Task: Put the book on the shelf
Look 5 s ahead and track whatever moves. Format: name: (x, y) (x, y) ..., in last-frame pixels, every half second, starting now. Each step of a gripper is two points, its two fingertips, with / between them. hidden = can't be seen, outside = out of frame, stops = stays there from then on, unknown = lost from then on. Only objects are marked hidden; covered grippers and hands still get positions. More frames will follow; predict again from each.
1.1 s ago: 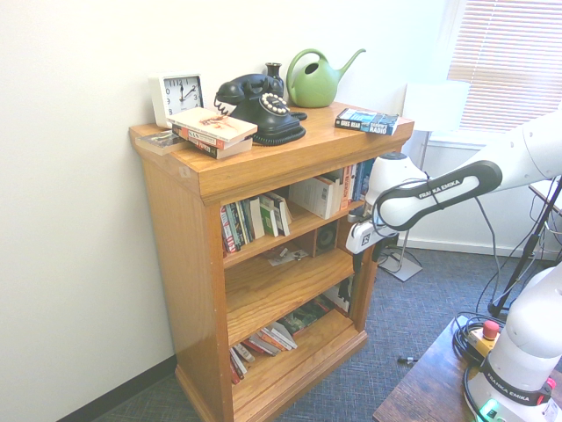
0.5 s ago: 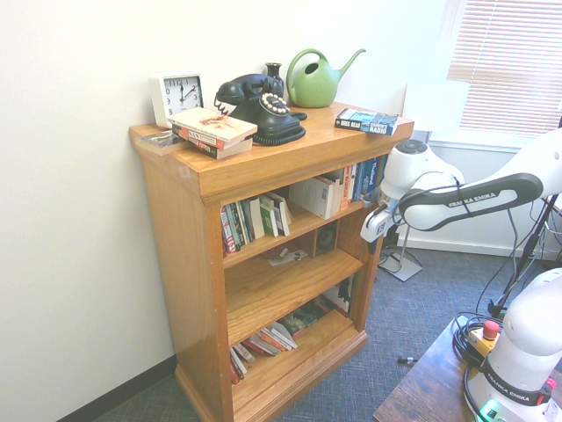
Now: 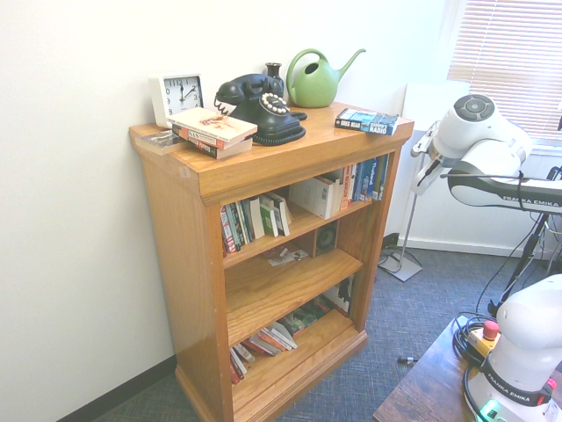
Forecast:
blue paperback book: (366, 121) (366, 121) (366, 121) (366, 121) (366, 121) (367, 122) (369, 121) (371, 118) (382, 107) (390, 143) (376, 190)
robot gripper: (419, 186)/(429, 159) (415, 154)/(424, 127) (399, 146)/(406, 119) (386, 141)/(393, 114) (384, 139)/(390, 112) (383, 134)/(387, 114) (386, 127)/(387, 117) (388, 124)/(389, 114) (394, 113)/(398, 105) (400, 149)/(405, 142) (385, 194)/(390, 189)

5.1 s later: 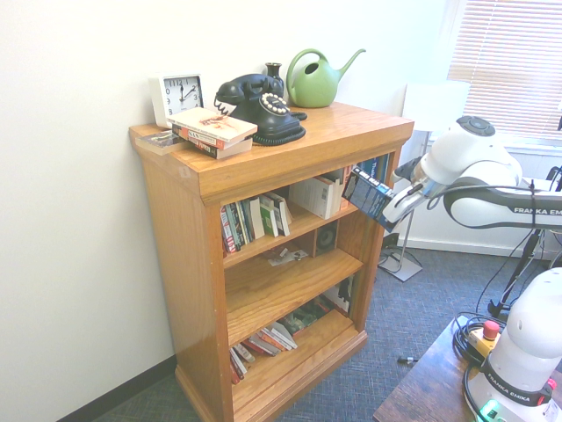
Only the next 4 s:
blue paperback book: (372, 199) (355, 204) (338, 209) (321, 214) (313, 209) (309, 207) (305, 206) (300, 204) (298, 203)
robot gripper: (381, 203)/(386, 198) (363, 208)/(368, 203) (344, 213)/(350, 208) (326, 218)/(332, 214) (317, 213)/(323, 208) (311, 210)/(317, 206) (305, 207)/(311, 203) (299, 206)/(306, 201) (292, 206)/(307, 198)

